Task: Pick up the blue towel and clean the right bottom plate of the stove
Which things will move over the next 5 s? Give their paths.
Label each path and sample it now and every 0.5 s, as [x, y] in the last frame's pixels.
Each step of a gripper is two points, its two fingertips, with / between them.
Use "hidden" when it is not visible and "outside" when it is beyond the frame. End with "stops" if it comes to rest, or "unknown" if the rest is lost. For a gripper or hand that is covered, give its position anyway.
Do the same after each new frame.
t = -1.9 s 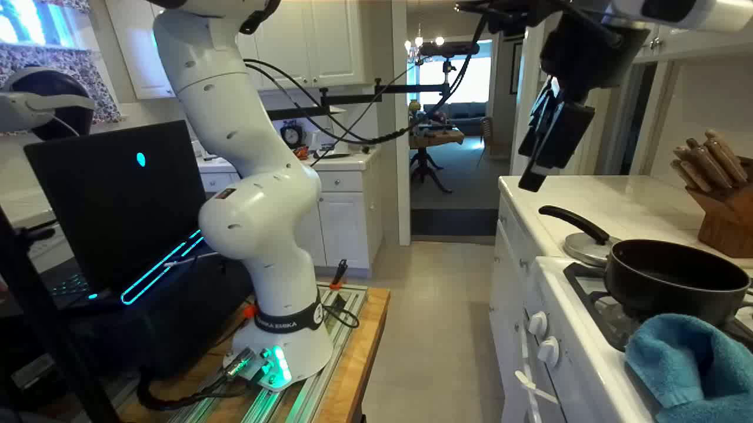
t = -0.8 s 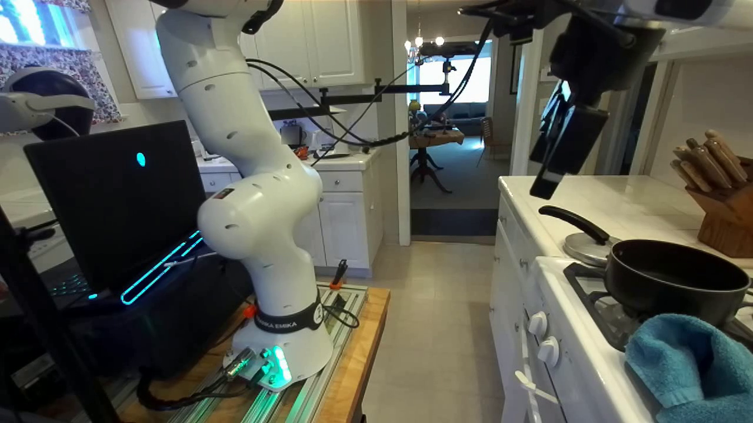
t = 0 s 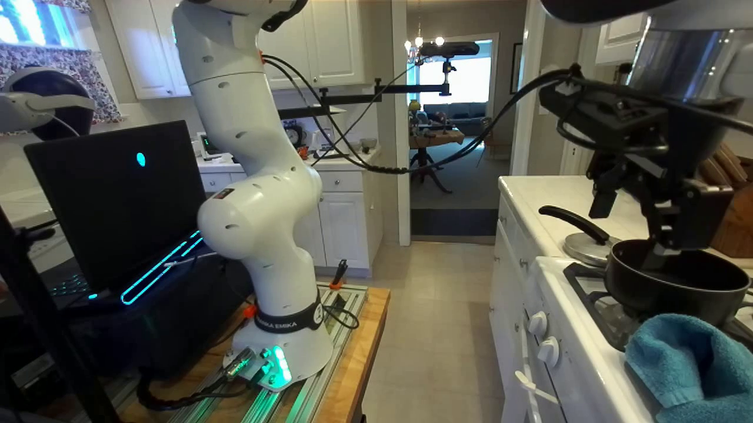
blue towel: [697, 371] [697, 371] [697, 371] [697, 371] [697, 371] [697, 371] [696, 372] [692, 378] [689, 389] [692, 408] [684, 418]
gripper: [644, 266]/[599, 221] [643, 281]/[596, 234] [703, 328]/[640, 273] outside/[704, 323] [737, 379]/[707, 320] [739, 373]/[719, 315] [724, 390]/[710, 333] [701, 388]/[696, 360] [710, 406]/[710, 403] outside outside

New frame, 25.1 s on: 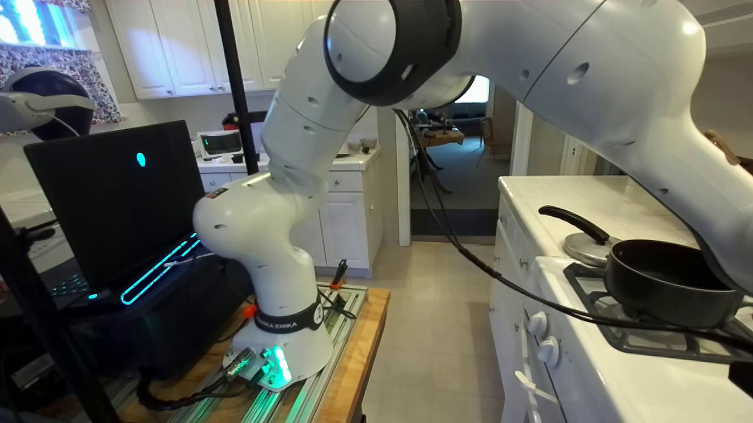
blue towel: hidden hidden [722, 411] [712, 402] [701, 391] [705, 389] stops
gripper: outside outside outside outside [693, 407]/[690, 404] [720, 414]/[701, 396] outside/[709, 367] [749, 385]/[691, 327] [715, 337]/[665, 289] [692, 313]/[647, 271] [690, 313]/[646, 272]

